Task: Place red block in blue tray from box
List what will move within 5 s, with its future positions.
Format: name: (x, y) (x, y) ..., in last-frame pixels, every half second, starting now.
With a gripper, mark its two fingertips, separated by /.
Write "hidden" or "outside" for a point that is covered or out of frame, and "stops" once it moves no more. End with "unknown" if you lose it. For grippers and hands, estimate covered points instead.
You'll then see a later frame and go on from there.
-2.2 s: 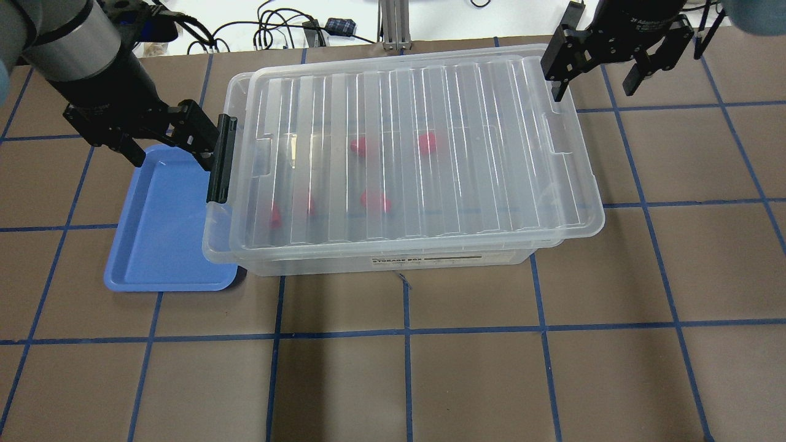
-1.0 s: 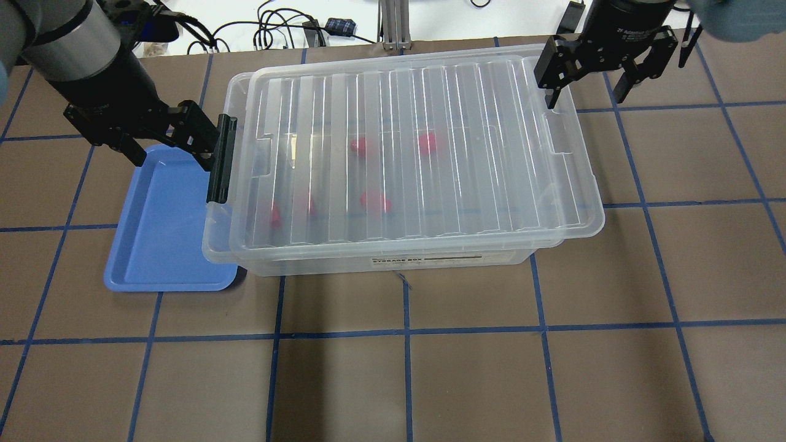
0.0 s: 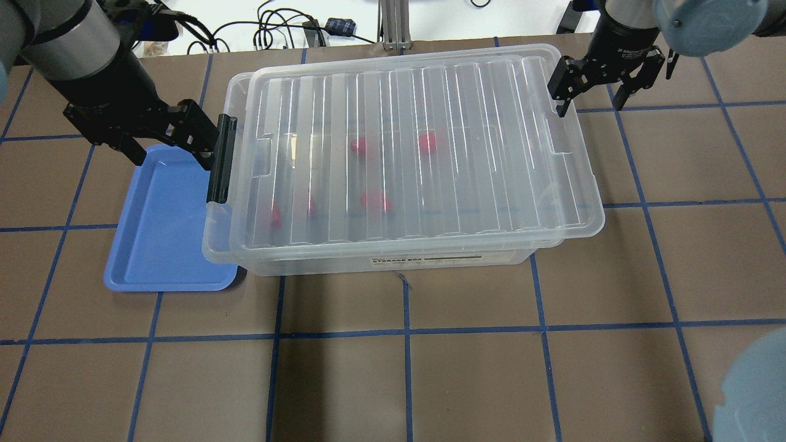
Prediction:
clear plastic box lid: (410, 149) (410, 149) (416, 148) (434, 146) (461, 144) (489, 142) (507, 140) (523, 139) (534, 138) stops
robot's left gripper: (146, 161)/(209, 165) (148, 162)/(210, 166) (148, 163)/(210, 167) (149, 163)/(210, 167) (154, 164)/(213, 167) (179, 164)/(233, 167) (215, 165)/(267, 168) (243, 172)/(288, 174) (261, 182)/(302, 184) (270, 185)/(309, 187) (275, 189)/(312, 191)
robot's right gripper: (561, 113)/(613, 108) (559, 124)/(608, 119) (568, 130)/(616, 123) (587, 126)/(635, 119) (623, 122)/(671, 115) (647, 121)/(695, 112) (664, 119)/(714, 108) (683, 117)/(735, 106) (693, 116)/(745, 104) (693, 116)/(745, 104) (690, 97)/(743, 87)

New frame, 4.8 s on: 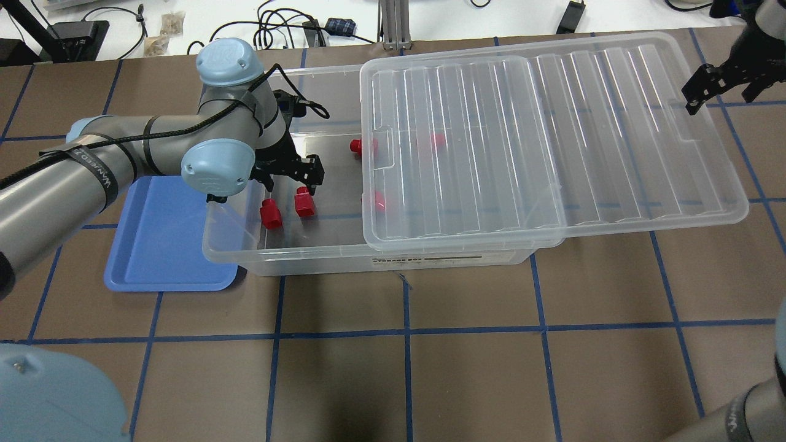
red block: (303, 201) (303, 201) (303, 201) (297, 203) (292, 190) (281, 172) (250, 148) (180, 145) (142, 160) (150, 183) (159, 206)
robot's left gripper: (273, 188)/(311, 191) (278, 193)/(315, 196) (283, 201)/(316, 204) (295, 207)/(308, 208) (294, 195)/(306, 196) (284, 180)/(297, 181) (237, 148)/(253, 148) (148, 147)/(163, 147) (127, 190)/(140, 190) (148, 212)/(160, 213) (160, 221)/(171, 220)
robot's right gripper: (691, 109)/(744, 98) (685, 66)/(742, 57) (616, 52)/(681, 49) (523, 69)/(590, 67) (508, 81)/(575, 78) (508, 81)/(575, 78) (509, 81)/(575, 78) (509, 81)/(575, 78) (509, 81)/(575, 78) (509, 81)/(576, 78) (559, 66)/(625, 63)

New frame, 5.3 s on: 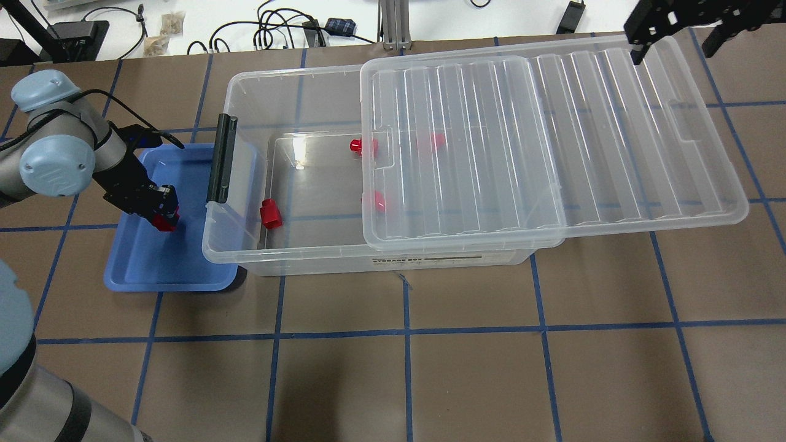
clear plastic box lid: (536, 138) (536, 138) (536, 138) (531, 138) (514, 139) (496, 140) (468, 143) (424, 147) (411, 147) stops
robot's left gripper: (162, 223)/(173, 223) (147, 218)/(180, 217) (129, 203)/(169, 203) (97, 175)/(143, 175) (102, 153)/(156, 149) (148, 147)/(207, 145) (165, 153)/(226, 154) stops
robot's right gripper: (633, 60)/(699, 54) (723, 74)/(784, 64) (749, 106)/outside (737, 121)/(785, 114) (705, 126)/(753, 119) (675, 119)/(722, 111) (633, 113)/(681, 104) (591, 113)/(640, 104) (573, 112)/(622, 103) (585, 82)/(639, 72) (572, 65)/(637, 53)

